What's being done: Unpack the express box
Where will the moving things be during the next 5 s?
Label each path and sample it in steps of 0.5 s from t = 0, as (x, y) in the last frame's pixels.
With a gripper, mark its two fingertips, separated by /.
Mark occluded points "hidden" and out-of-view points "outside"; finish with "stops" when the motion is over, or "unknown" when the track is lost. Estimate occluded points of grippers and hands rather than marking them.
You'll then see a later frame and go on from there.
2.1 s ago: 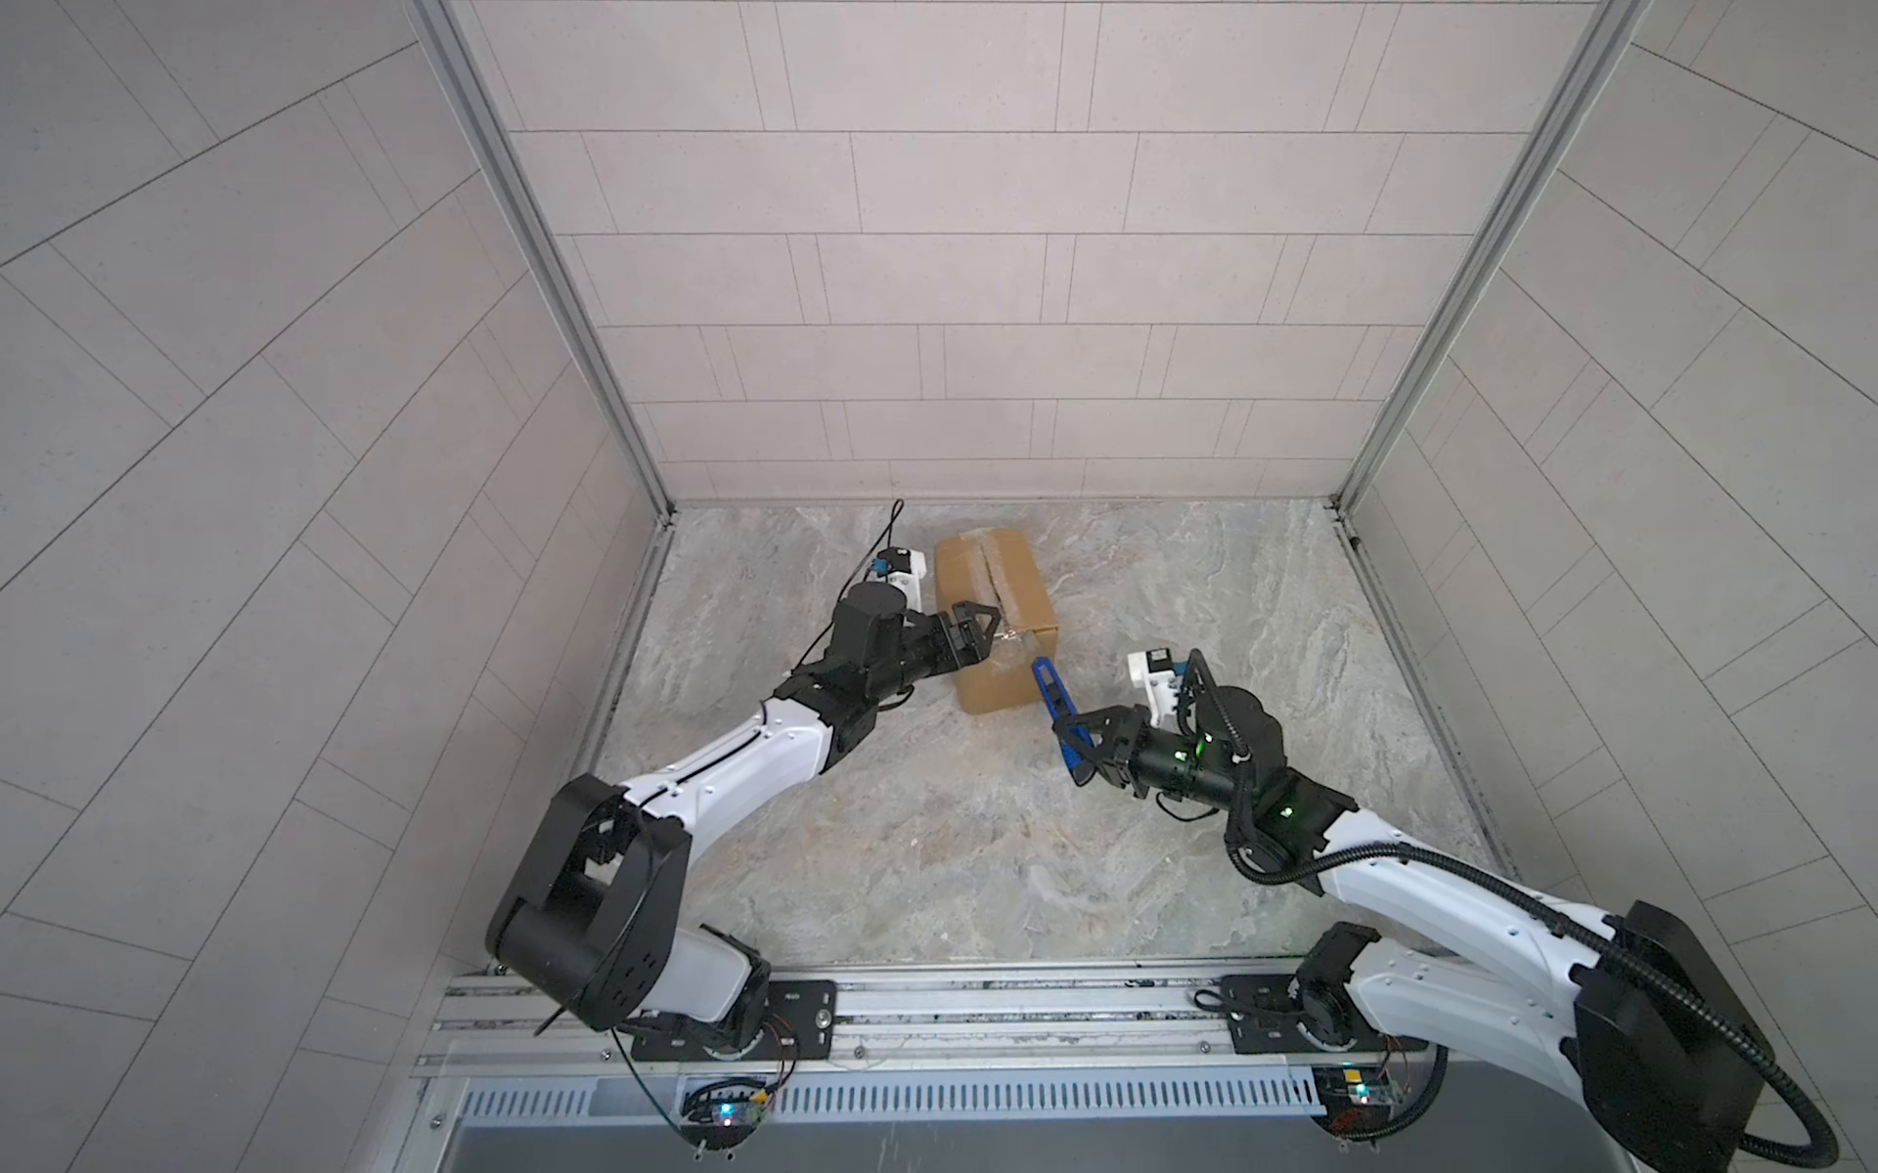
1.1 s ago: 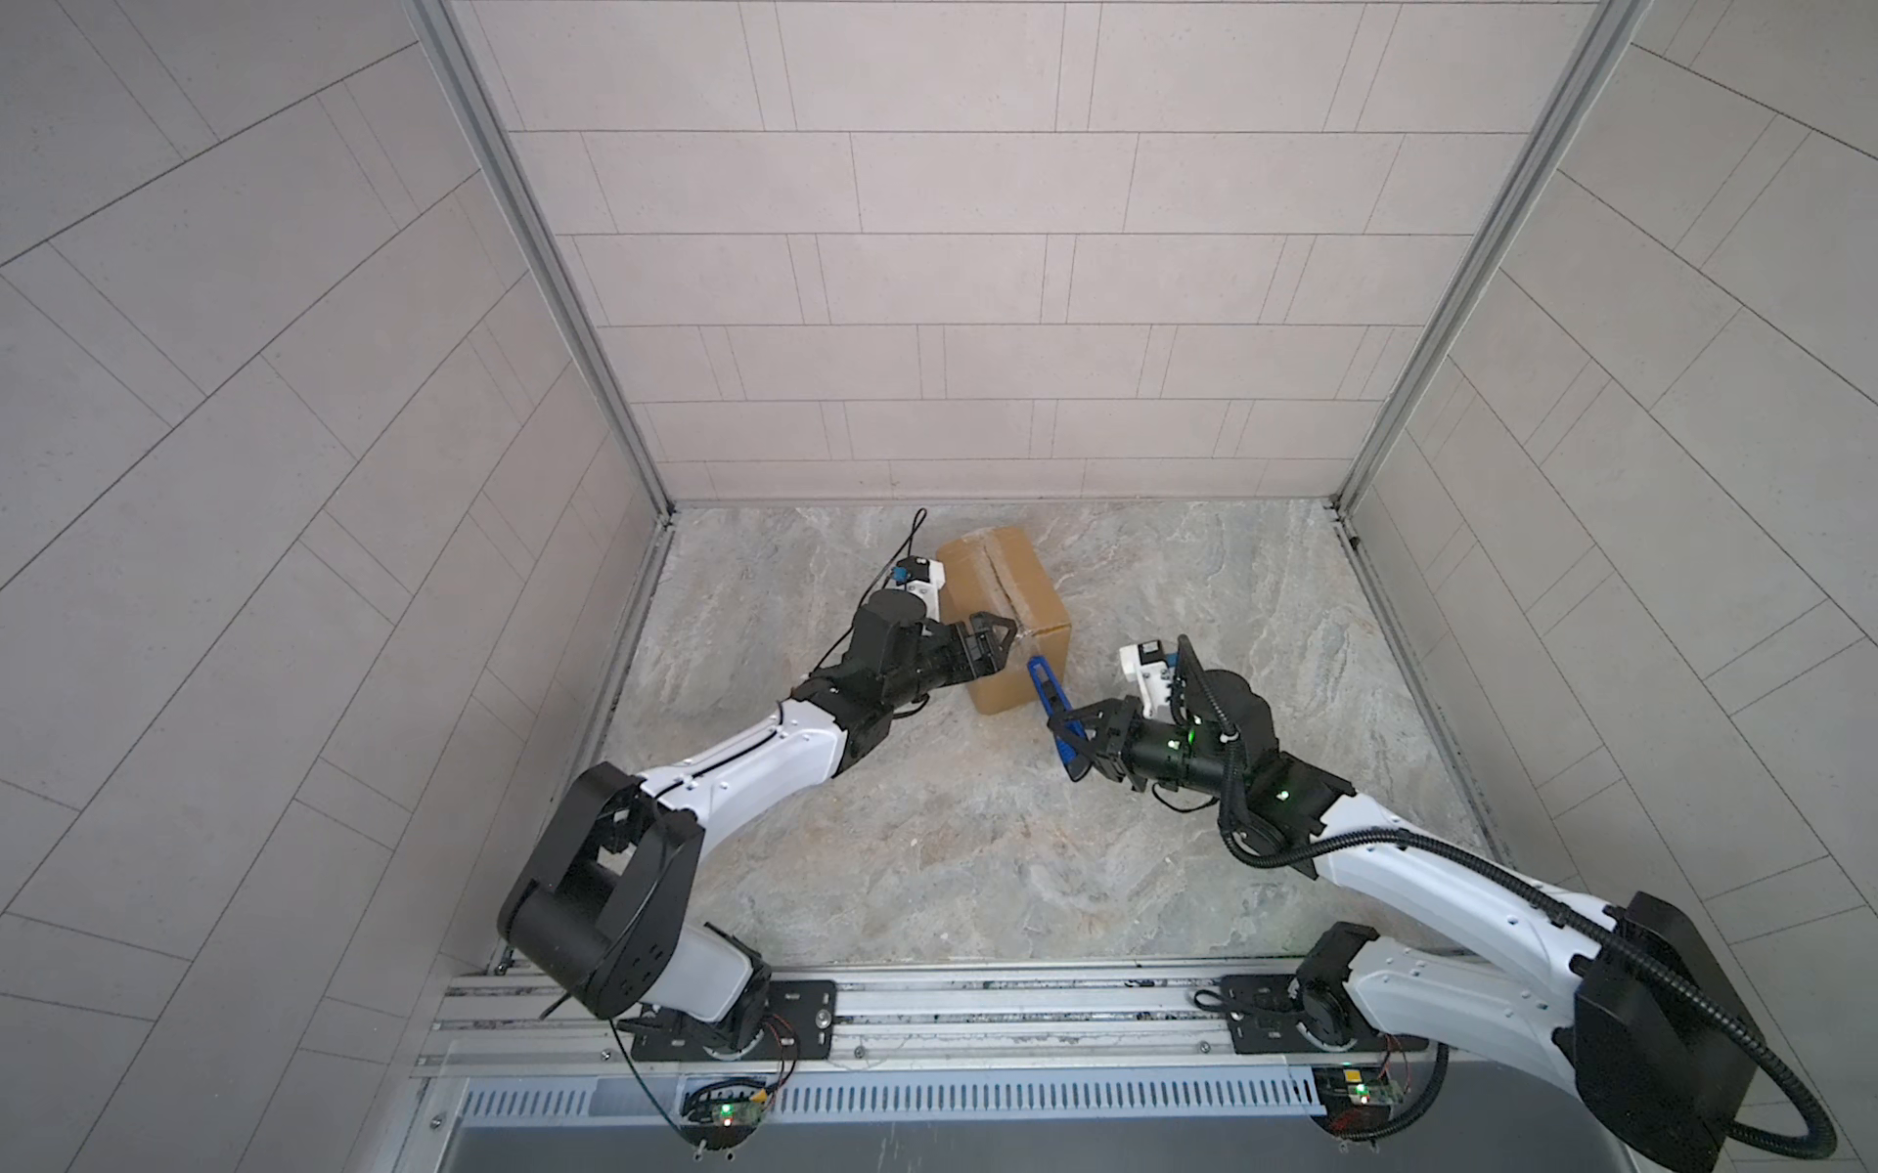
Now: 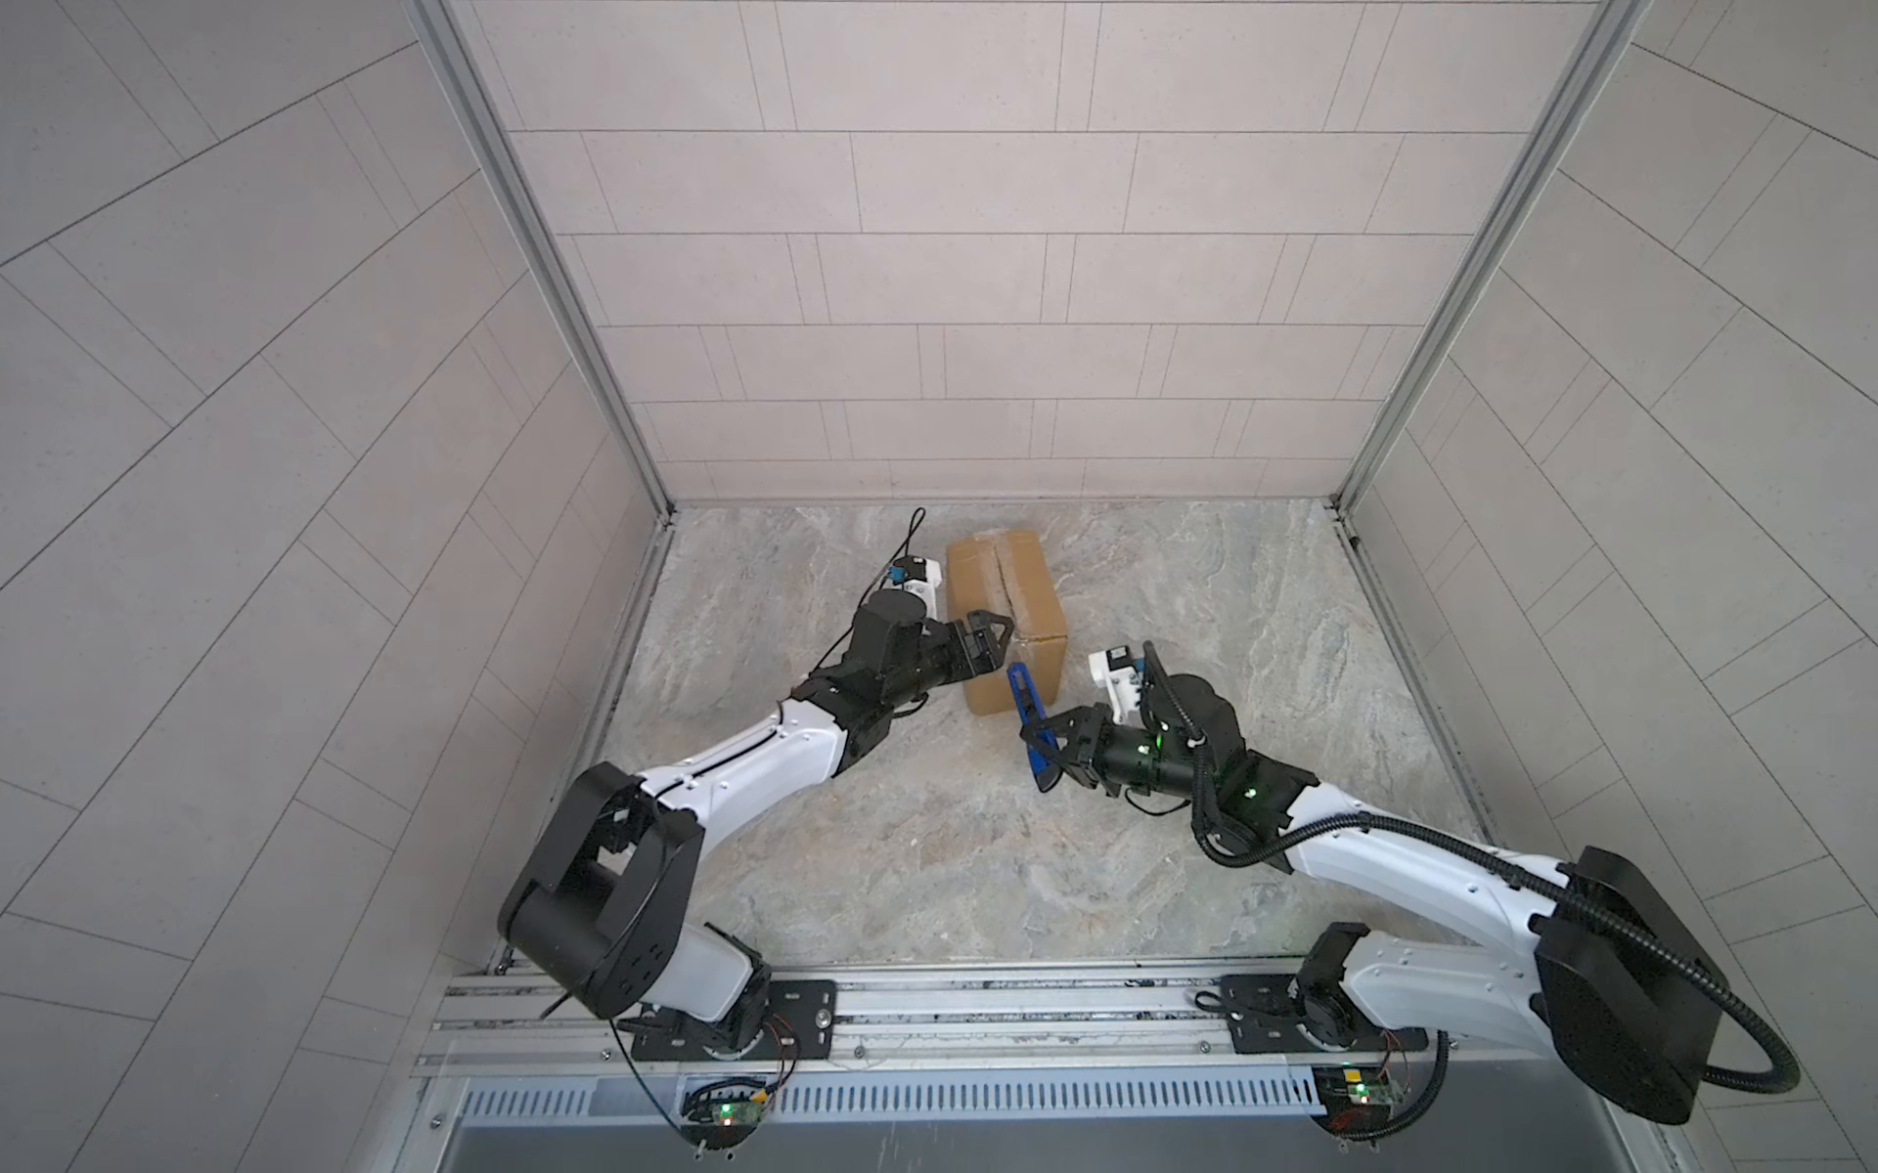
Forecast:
blue utility knife: (1030, 718) (1040, 723) (1051, 729) (1129, 746) (1127, 693) (1123, 643) (1117, 647) (1116, 640) (1127, 648) stops
left gripper: (1015, 619)/(1009, 642) (1018, 619)/(1012, 642) (1021, 619)/(1015, 642) (1008, 620)/(1003, 648) (954, 651)/(955, 687) (903, 681)/(909, 726) (894, 689)/(901, 736) (892, 689)/(901, 736) (892, 689)/(901, 736) (895, 692)/(901, 739) (935, 656)/(938, 698)
right gripper: (1024, 727)/(1033, 754) (1034, 735)/(1045, 761) (1045, 743)/(1059, 770) (1121, 758)/(1132, 784) (1121, 699)/(1131, 723) (1120, 646)/(1129, 666) (1111, 650)/(1120, 671) (1110, 648)/(1118, 669) (1118, 654)/(1124, 674) (1136, 607)/(1136, 636) (1135, 647)/(1140, 686)

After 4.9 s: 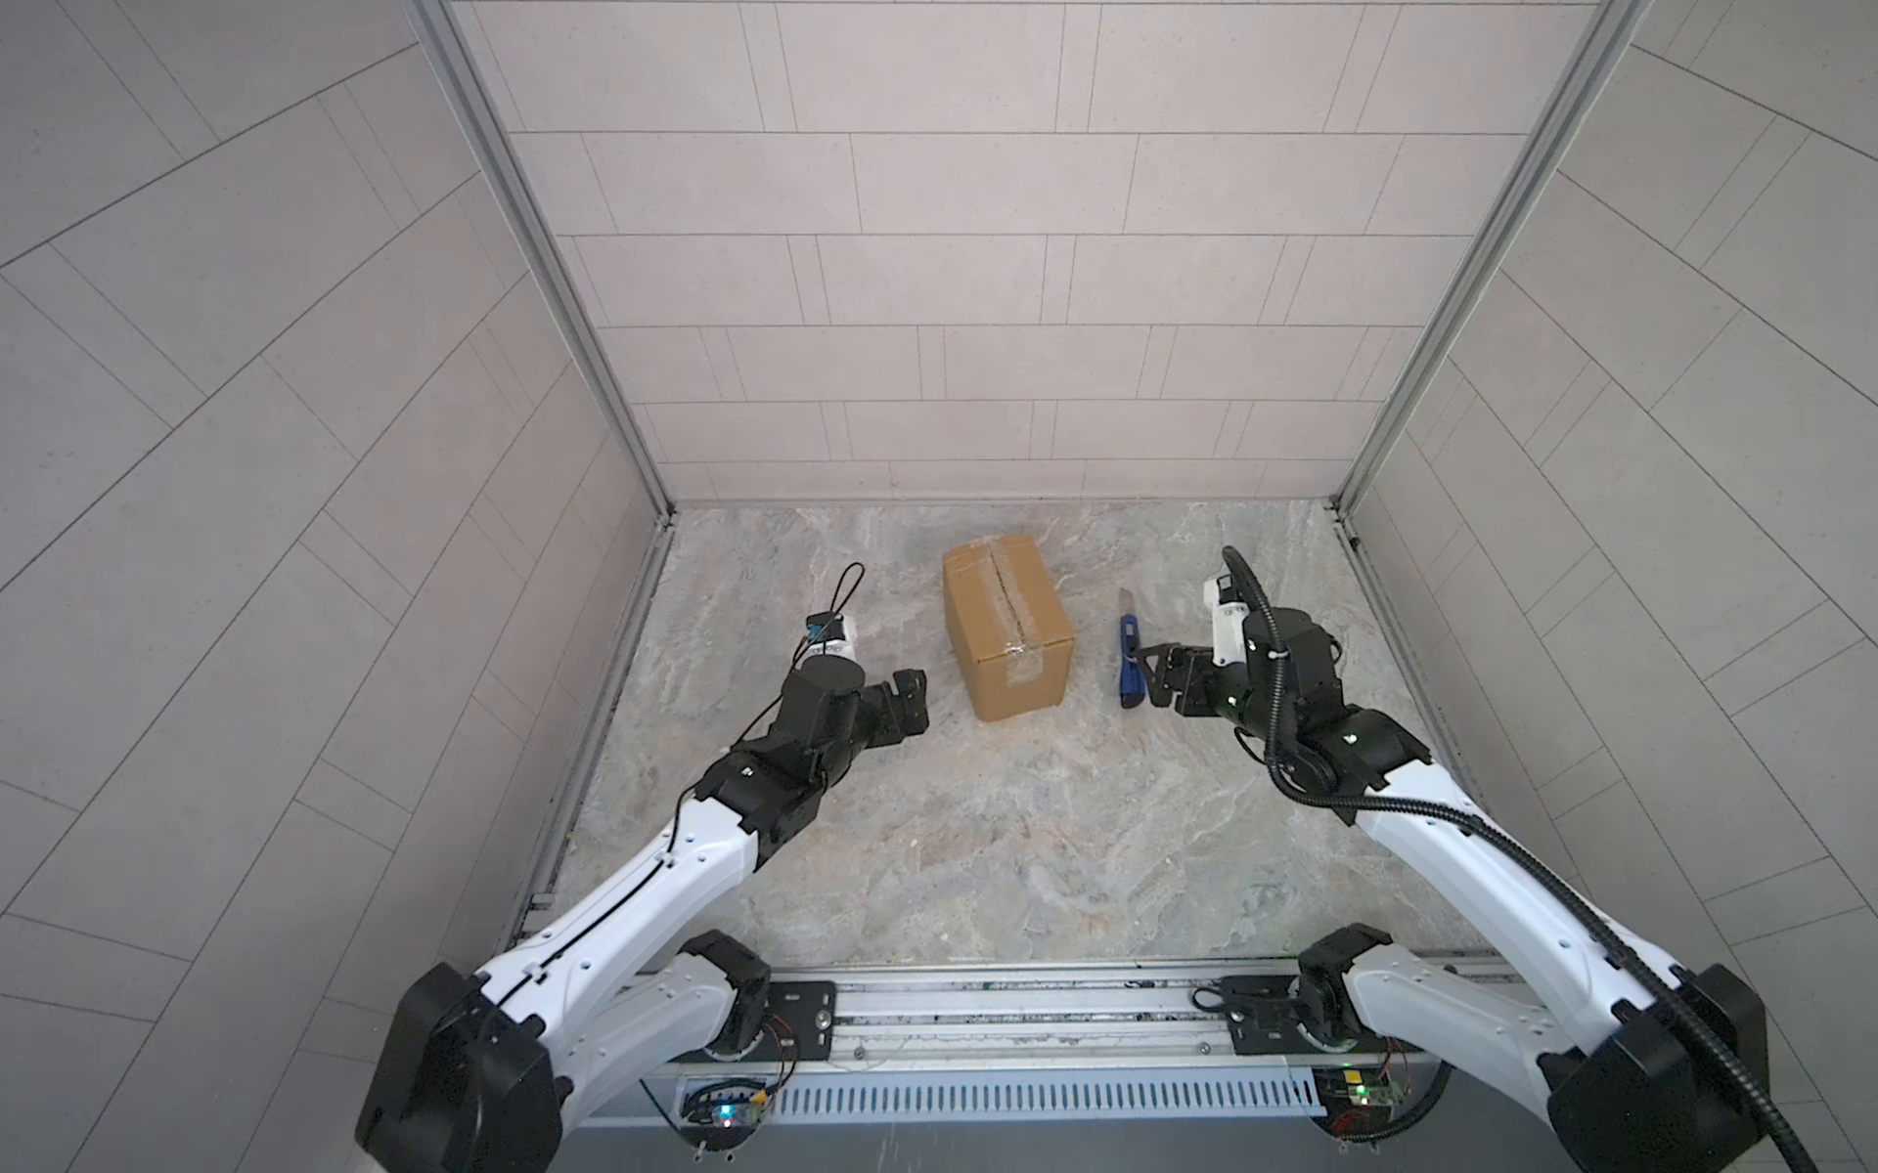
left gripper: (921, 672)/(924, 716) (989, 592)/(992, 628) stops
right gripper: (1147, 654)/(1150, 692) (1086, 622)/(1100, 660) (1012, 625)/(1024, 657) (1002, 607)/(1012, 641) (987, 601)/(996, 632) (977, 601)/(986, 628) (982, 598)/(992, 624) (1020, 581)/(1031, 609) (1069, 572)/(1078, 607) (1021, 587)/(1030, 619) (1003, 605)/(1015, 632)

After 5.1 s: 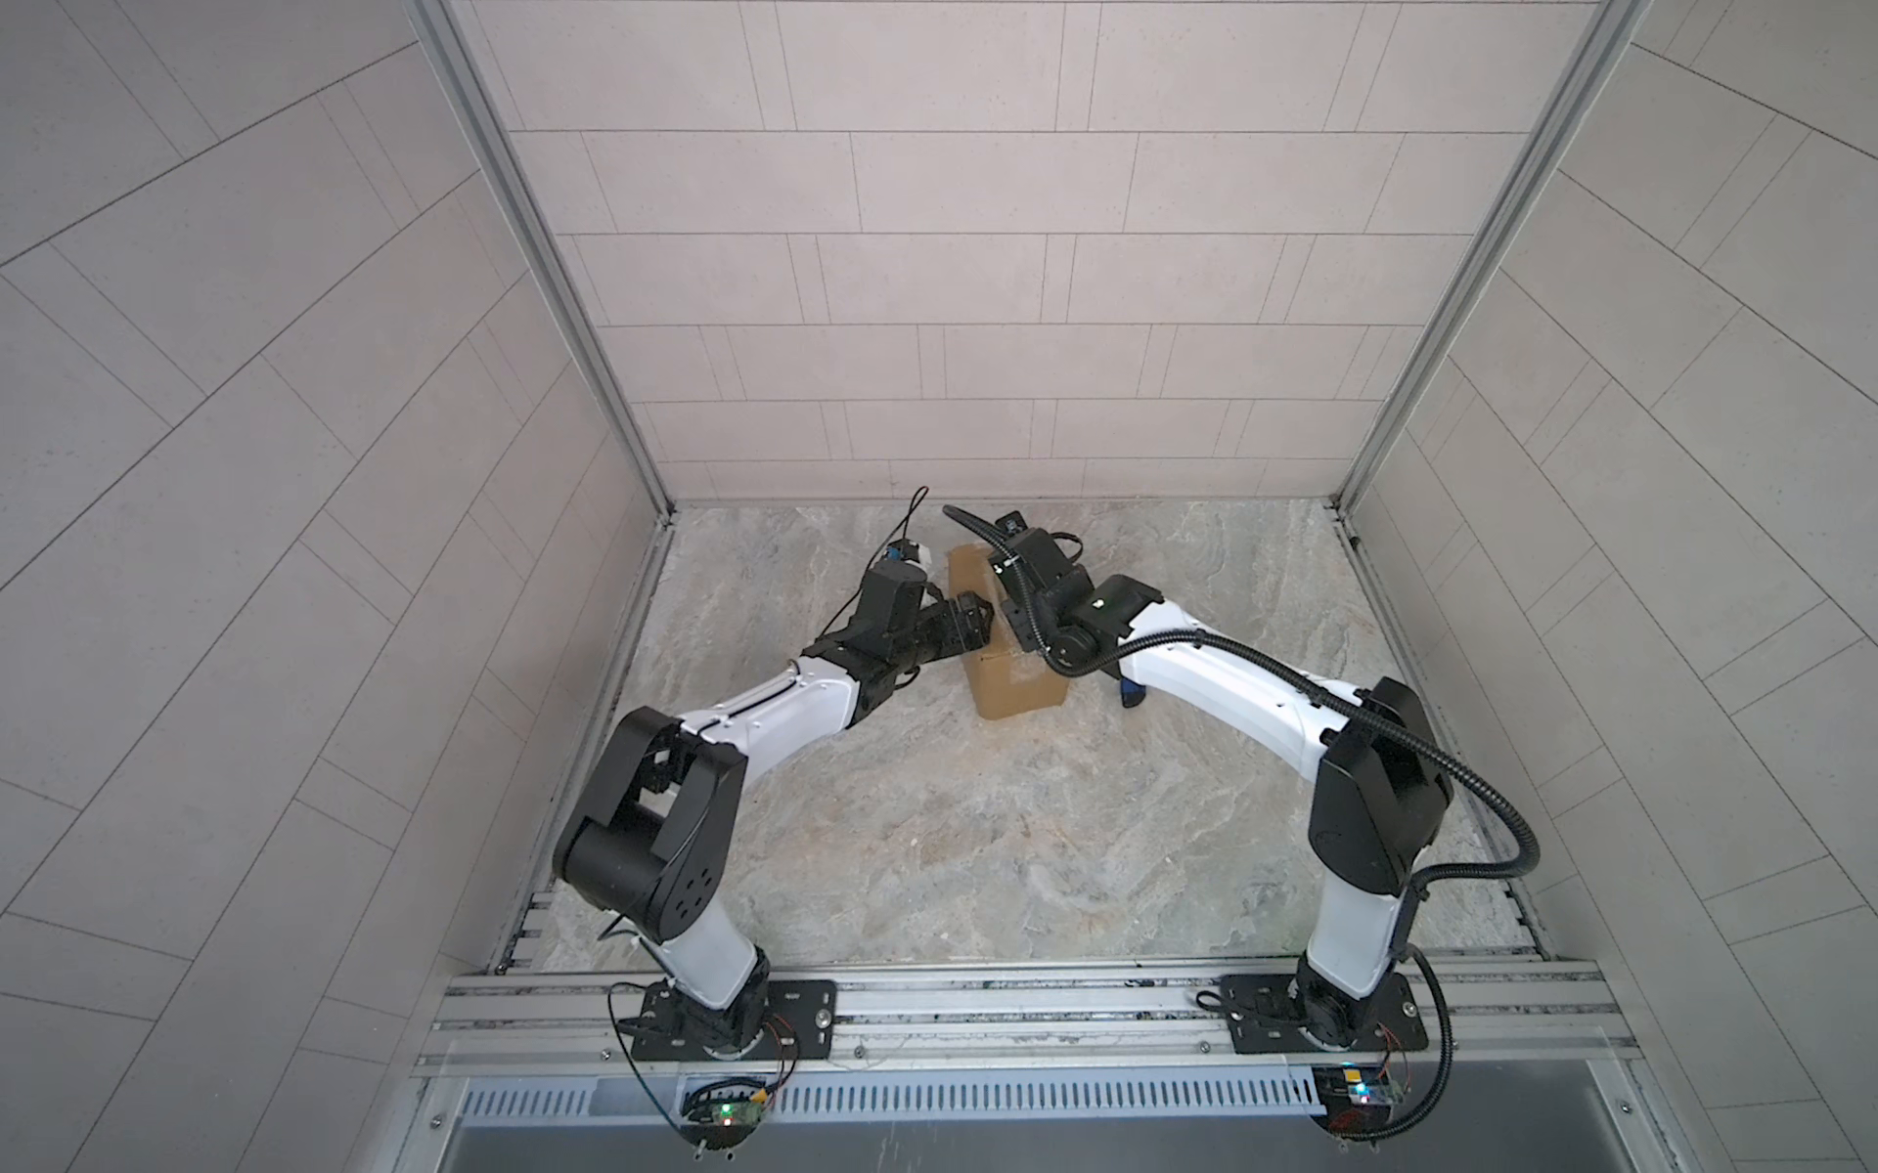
right gripper: (1001, 607)/(1012, 633) (1048, 588)/(1059, 616) (1094, 584)/(1103, 610) (1094, 586)/(1103, 613) (1094, 589)/(1103, 616) (1090, 594)/(1097, 621) (1076, 604)/(1082, 631) (1066, 612)/(1072, 638) stops

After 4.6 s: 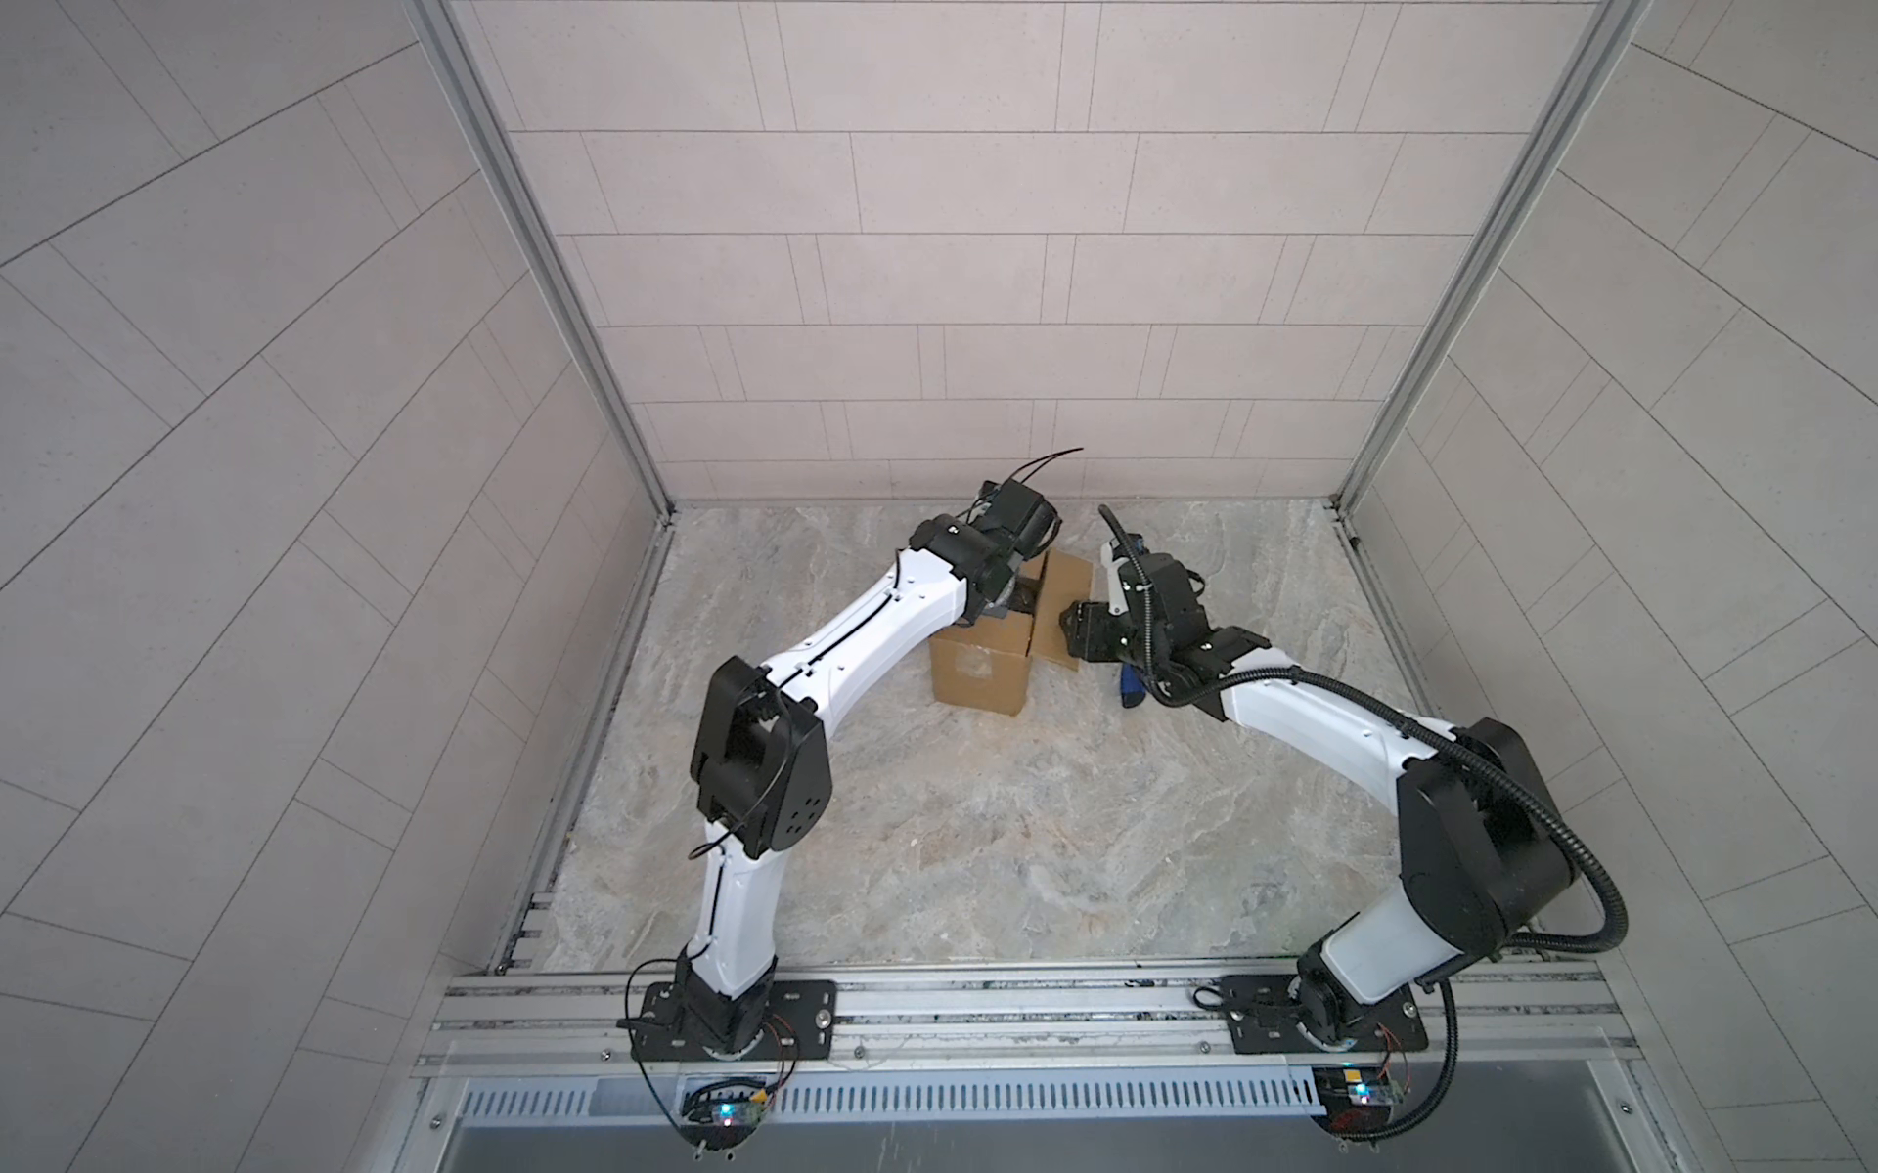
brown cardboard box: (1001, 622) (1001, 618) (1004, 618) (1014, 624) (1030, 638) (1042, 650) stops
clear plastic bag with brown contents: (1001, 607) (999, 607) (1001, 609) (1011, 616) (1028, 630) (1042, 643) stops
left gripper: (1015, 595)/(1006, 610) (964, 581)/(961, 595) (938, 575)/(938, 588) (952, 584)/(952, 592) (973, 597)/(973, 603) (985, 606)/(985, 612) stops
right gripper: (1059, 616)/(1068, 645) (1063, 619)/(1072, 649) (1066, 609)/(1078, 639) (1050, 595)/(1065, 625) (1021, 619)/(1037, 644) (1020, 626)/(1036, 648) (1046, 602)/(1060, 626) (1074, 582)/(1088, 611) (1089, 570)/(1102, 602) (1088, 557)/(1098, 592) (1072, 557)/(1090, 599)

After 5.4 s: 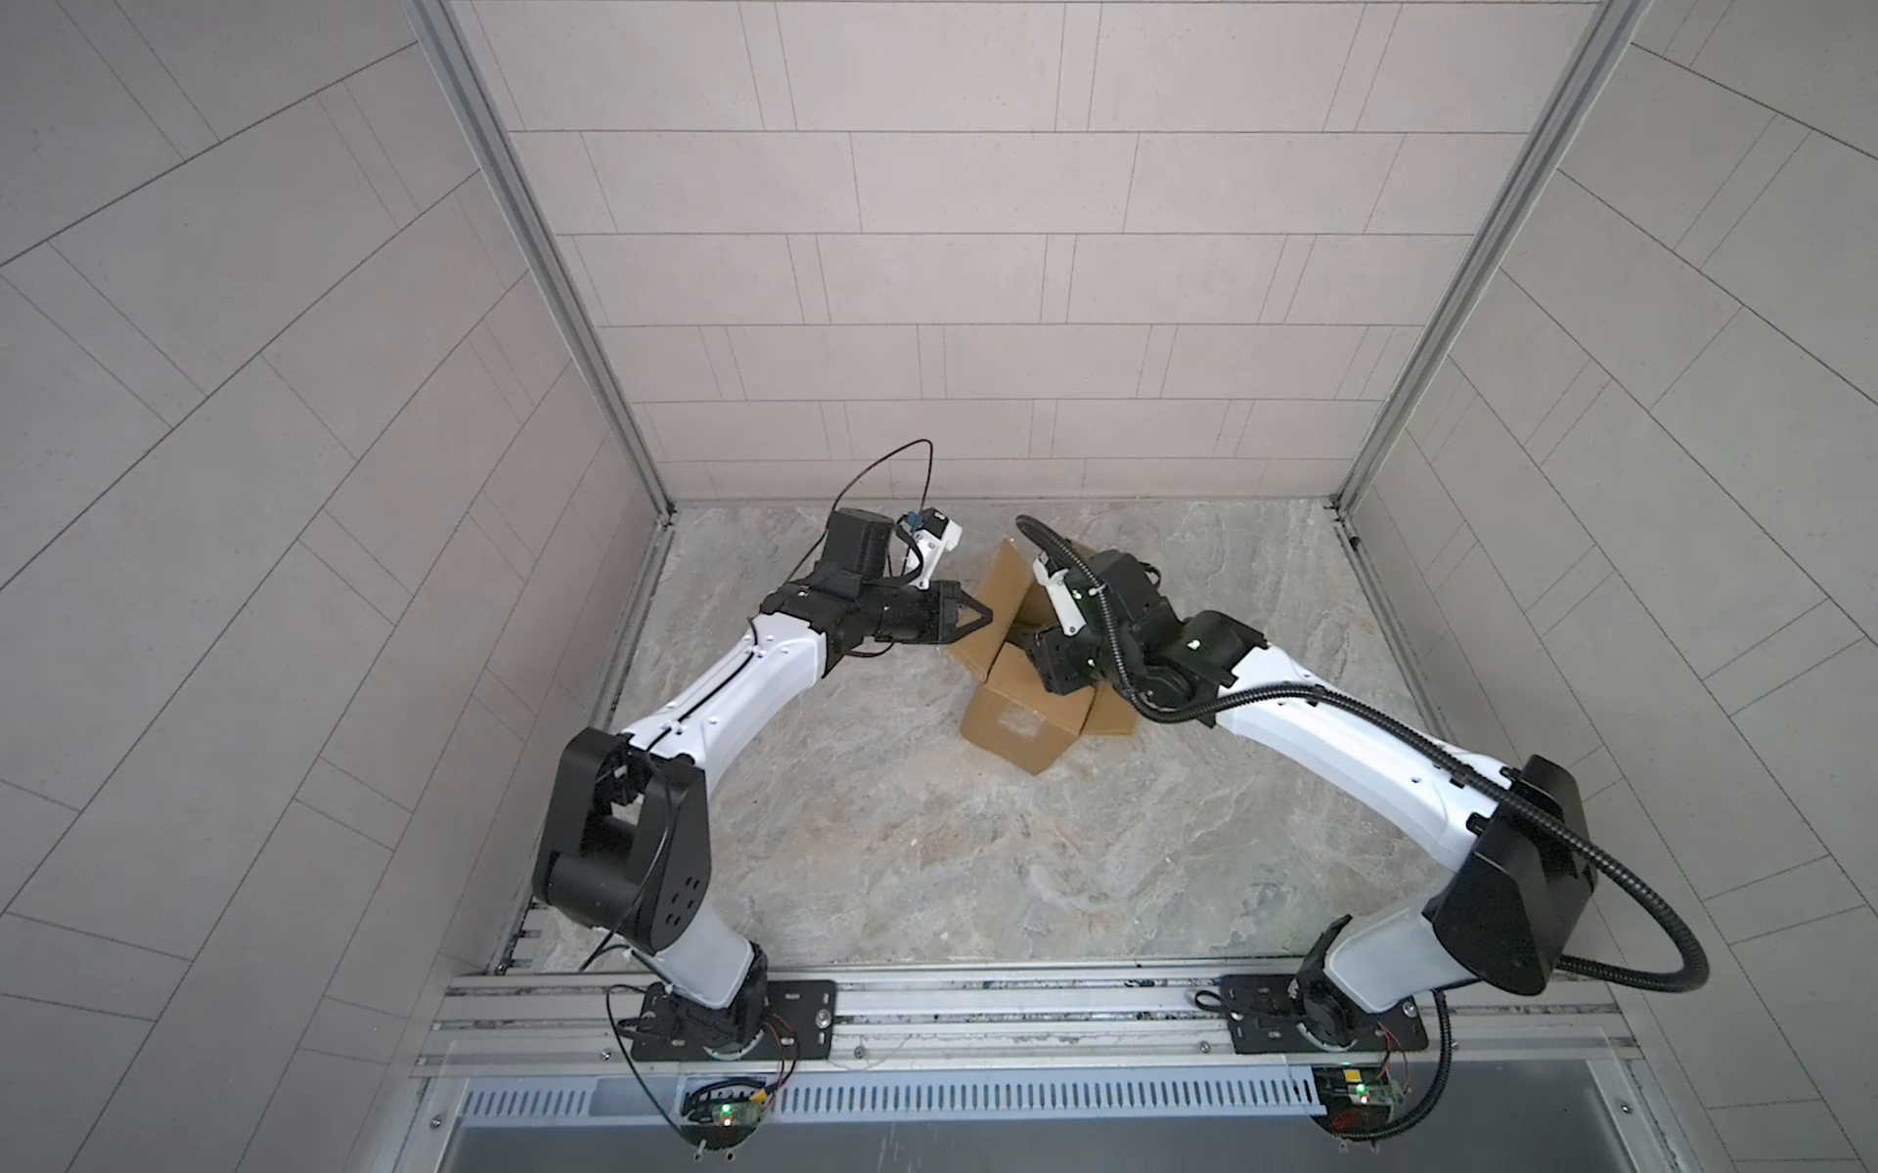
brown cardboard box: (1051, 654) (1051, 654) (1051, 654) (1051, 654) (1065, 647) (1076, 637) (1071, 626) (1059, 617) (1047, 614) (1043, 605) (1019, 612)
clear plastic bag with brown contents: (1048, 654) (1048, 654) (1048, 654) (1048, 654) (1062, 642) (1073, 628) (1066, 615) (1051, 604) (1031, 597) (1020, 587) (1013, 574)
left gripper: (995, 613)/(995, 619) (995, 613)/(995, 619) (993, 611)/(993, 617) (992, 612)/(992, 618) (995, 606)/(995, 612) (996, 599)/(996, 605) (989, 594)/(989, 601) (974, 588)/(974, 598) (957, 591)/(957, 603) stops
right gripper: (1030, 651)/(1048, 683) (1024, 660)/(1045, 695) (1018, 658)/(1039, 689) (1017, 655)/(1032, 681) (1031, 636)/(1040, 660) (1039, 618)/(1048, 641) (1039, 602)/(1046, 625) (1034, 591)/(1040, 614) (1030, 585)/(1036, 608) (1018, 572)/(1024, 595) (1018, 549)/(1025, 575)

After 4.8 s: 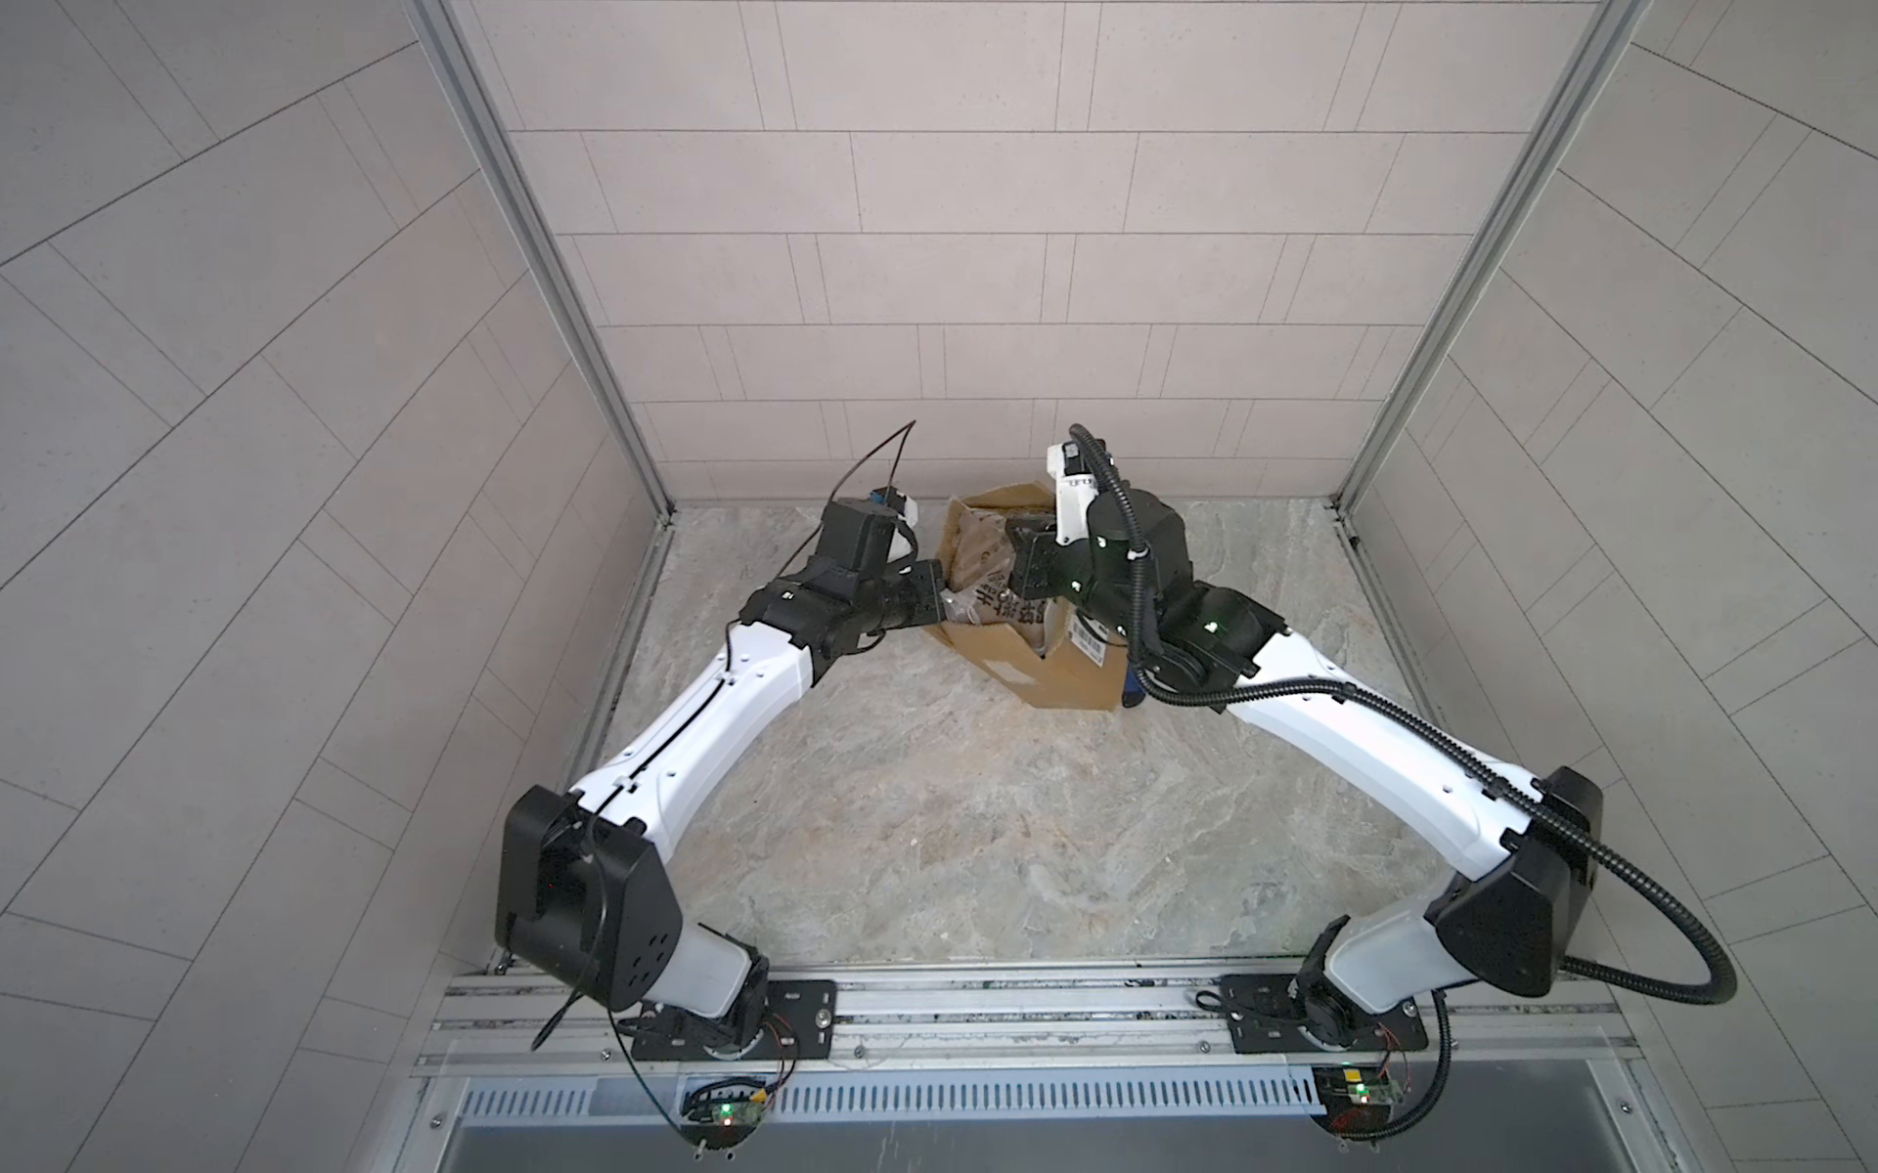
brown cardboard box: (1042, 598) (986, 633) (957, 616) stops
clear plastic bag with brown contents: (1015, 581) (1009, 563) (1109, 572) (1161, 644) (1110, 660) (1069, 666) (1054, 669) stops
left gripper: (948, 586)/(948, 601) (936, 601)/(936, 616) (904, 589)/(904, 604) (875, 582)/(875, 599) (874, 581)/(874, 596) (876, 582)/(876, 595) (877, 584)/(877, 595) (884, 564)/(895, 588) (868, 557)/(879, 598) (817, 608)/(832, 663) (784, 651)/(810, 713)
right gripper: (1009, 563)/(1015, 586) (1030, 528)/(1039, 557) (1127, 548)/(1133, 575) (1166, 618)/(1172, 640) (1102, 634)/(1110, 654) (1059, 640)/(1069, 662) (1049, 635)/(1067, 669) (1132, 648)/(1140, 703) (1201, 688)/(1263, 710) (1204, 680)/(1306, 676) (1200, 663)/(1300, 660)

